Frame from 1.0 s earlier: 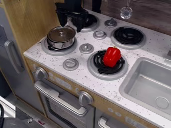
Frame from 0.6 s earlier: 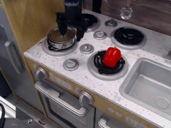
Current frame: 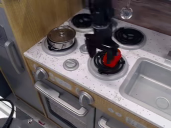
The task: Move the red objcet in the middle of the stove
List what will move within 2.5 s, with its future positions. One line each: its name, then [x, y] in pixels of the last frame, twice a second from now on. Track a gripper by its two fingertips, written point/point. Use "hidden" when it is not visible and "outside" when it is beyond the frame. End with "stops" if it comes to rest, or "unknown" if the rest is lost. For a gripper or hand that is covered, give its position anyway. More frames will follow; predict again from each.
red bell pepper: [112, 57] [112, 57] [112, 55] [111, 53] [110, 51] [102, 38]
black robot gripper: [92, 58]/[108, 64] [103, 63]/[121, 68] [102, 60]/[119, 64] [102, 56]/[118, 60] [102, 53]/[117, 56] [95, 40]/[108, 42]

